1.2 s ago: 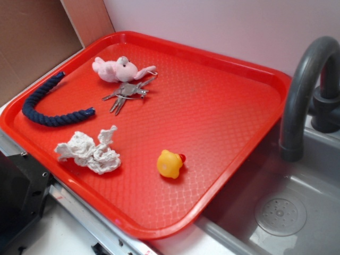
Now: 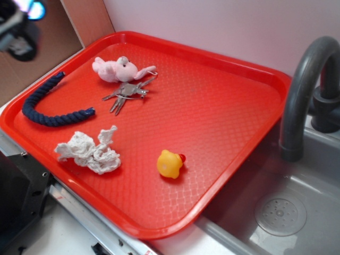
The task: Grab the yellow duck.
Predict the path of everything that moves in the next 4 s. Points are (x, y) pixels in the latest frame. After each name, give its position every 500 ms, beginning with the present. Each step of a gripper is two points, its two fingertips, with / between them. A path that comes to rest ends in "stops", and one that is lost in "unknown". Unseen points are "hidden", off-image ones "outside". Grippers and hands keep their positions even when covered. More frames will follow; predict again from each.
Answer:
yellow rubber duck: (171, 164) (171, 164) (171, 164) (171, 164) (170, 164) (169, 165) (167, 157) (154, 117) (126, 53)
robot's right gripper: (57, 21)/(51, 50) (146, 71)/(126, 112) (177, 106)/(155, 149) (192, 134)/(173, 174) (190, 150)/(170, 191) (181, 156)/(168, 187) (184, 160)/(175, 182) (164, 103)/(164, 120) (94, 18)/(108, 26)

